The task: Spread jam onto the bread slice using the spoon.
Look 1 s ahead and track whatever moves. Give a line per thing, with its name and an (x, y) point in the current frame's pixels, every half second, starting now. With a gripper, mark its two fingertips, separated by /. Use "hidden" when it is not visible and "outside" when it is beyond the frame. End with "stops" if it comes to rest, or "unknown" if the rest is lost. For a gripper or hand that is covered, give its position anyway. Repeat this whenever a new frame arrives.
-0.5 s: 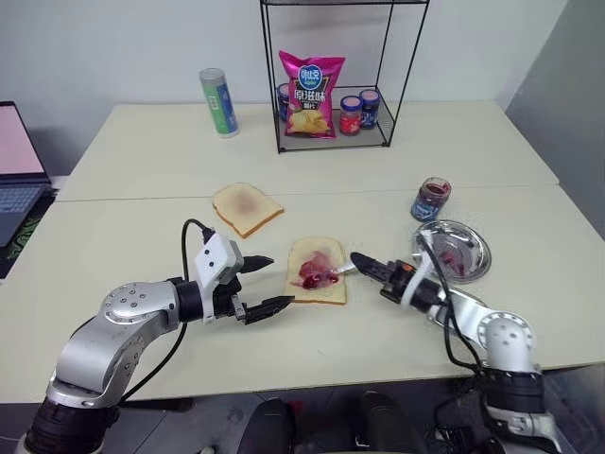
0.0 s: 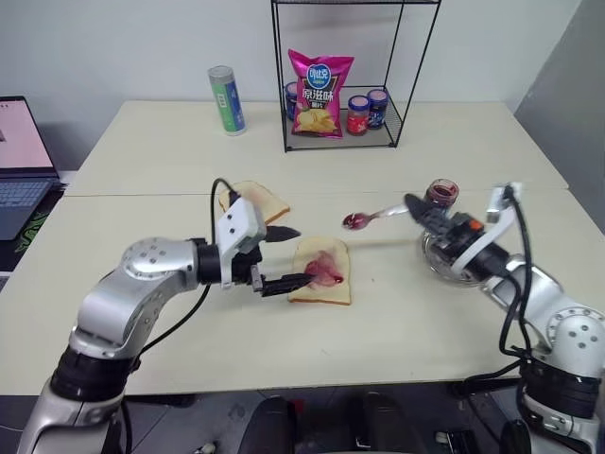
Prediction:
metal spoon: (375, 216) (477, 241) (488, 245)
left gripper: (301, 234)/(316, 276) (389, 233)/(395, 282) (399, 236)/(406, 285)
right gripper: (406, 195)/(408, 204) (512, 227)/(512, 236) (518, 231)/(519, 240)

